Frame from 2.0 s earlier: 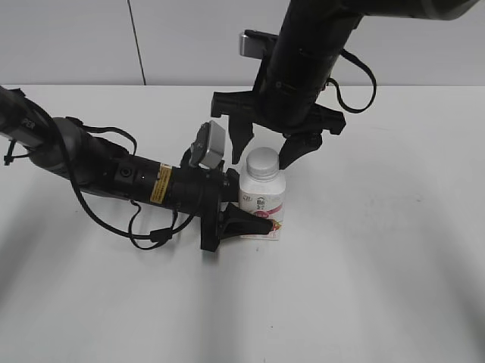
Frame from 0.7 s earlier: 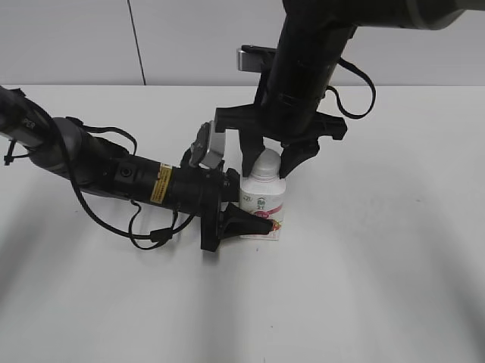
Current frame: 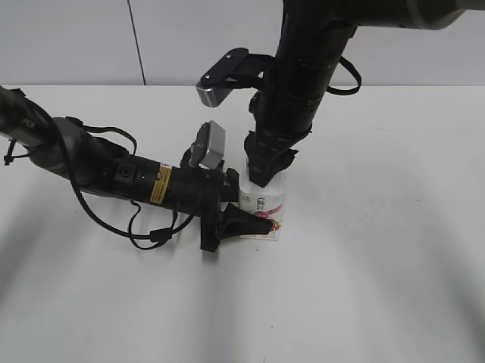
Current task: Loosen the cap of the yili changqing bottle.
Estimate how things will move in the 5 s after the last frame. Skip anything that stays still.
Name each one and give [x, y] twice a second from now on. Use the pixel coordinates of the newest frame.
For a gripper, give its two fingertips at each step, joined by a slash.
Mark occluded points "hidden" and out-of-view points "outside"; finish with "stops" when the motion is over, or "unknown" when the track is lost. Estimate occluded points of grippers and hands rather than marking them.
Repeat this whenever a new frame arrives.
white bottle cap: [265, 163] [265, 163] [266, 160] [268, 149] [292, 120] [333, 100] [393, 157] [419, 187] [422, 200] [424, 208] [423, 209]
robot's right gripper: [258, 182]/[269, 162] [263, 183]/[265, 161] [266, 185]/[267, 162] [273, 179]/[273, 156] [266, 140]/[273, 118] [319, 100]/[341, 92] [391, 151]/[416, 149] [400, 206]/[426, 205] [410, 202]/[437, 203] [407, 213]/[433, 213] [407, 213]/[433, 213]

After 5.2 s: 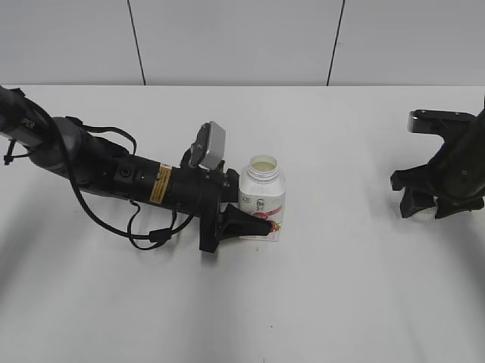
robot's left gripper: [269, 211]/[270, 230] [269, 211]/[270, 230] [269, 210]/[270, 229] [270, 204]/[272, 225] [269, 204]/[273, 226] [273, 182]/[276, 205] [274, 182]/[277, 208] [277, 161]/[279, 189] [276, 129]/[279, 158] [216, 72]/[233, 96] [73, 28]/[111, 42]
robot's right gripper: [406, 213]/[434, 213] [403, 214]/[438, 215] [407, 190]/[442, 191] [407, 190]/[442, 190] [406, 188]/[442, 189] [406, 187]/[441, 187] [406, 185]/[441, 186] [406, 185]/[441, 186] [408, 173]/[444, 174] [414, 144]/[452, 145] [428, 120]/[467, 121]

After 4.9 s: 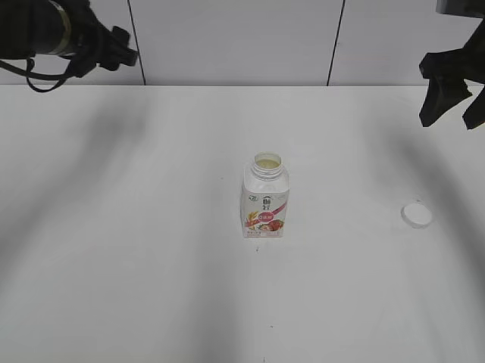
robot's left gripper: [95, 28]/[131, 44] [66, 69]/[106, 75] [68, 94]/[108, 98] [66, 98]/[109, 99] [49, 120]/[94, 122] [29, 144]/[77, 147] outside/[16, 164] outside outside stops
robot's right gripper: [425, 123]/[464, 124] [443, 86]/[483, 87] [448, 79]/outside [449, 79]/outside [449, 79]/outside [457, 92]/outside outside outside outside outside outside

